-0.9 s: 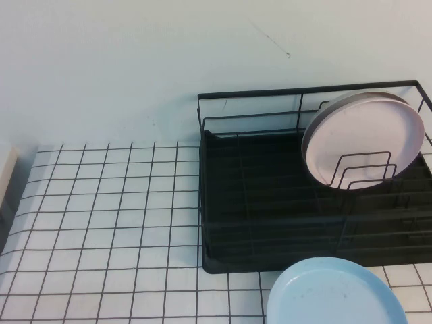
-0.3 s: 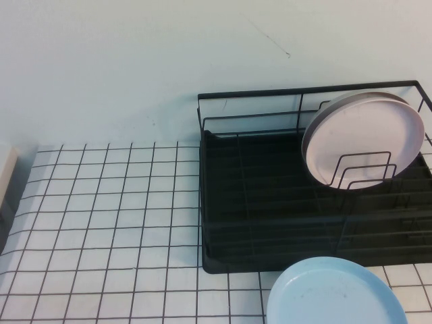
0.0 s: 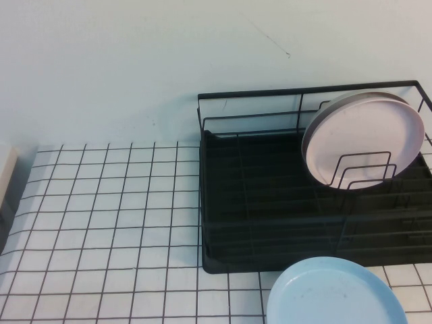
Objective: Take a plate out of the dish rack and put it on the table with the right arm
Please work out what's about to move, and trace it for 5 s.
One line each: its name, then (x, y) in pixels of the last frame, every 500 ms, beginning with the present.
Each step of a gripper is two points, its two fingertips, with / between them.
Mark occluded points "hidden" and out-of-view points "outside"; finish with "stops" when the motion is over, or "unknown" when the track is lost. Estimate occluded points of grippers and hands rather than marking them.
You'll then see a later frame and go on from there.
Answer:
pale pink plate: (365, 144) (365, 144) (365, 144) (365, 144) (365, 144) (365, 144) (365, 144) (365, 144) (365, 141) (374, 132) (403, 152)
robot gripper: outside outside outside outside outside (405, 102)/(419, 69) (404, 113)/(414, 87) (390, 117)/(399, 102) (379, 116)/(388, 111) (385, 101)/(391, 101) outside

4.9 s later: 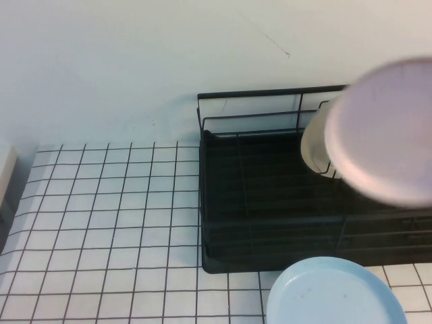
pale pink plate: (413, 133) (365, 228) (338, 292) (344, 308) (342, 311) (340, 314) stops
robot gripper: outside outside (384, 284)/(388, 290) (400, 298)/(404, 305) outside outside outside outside outside outside outside

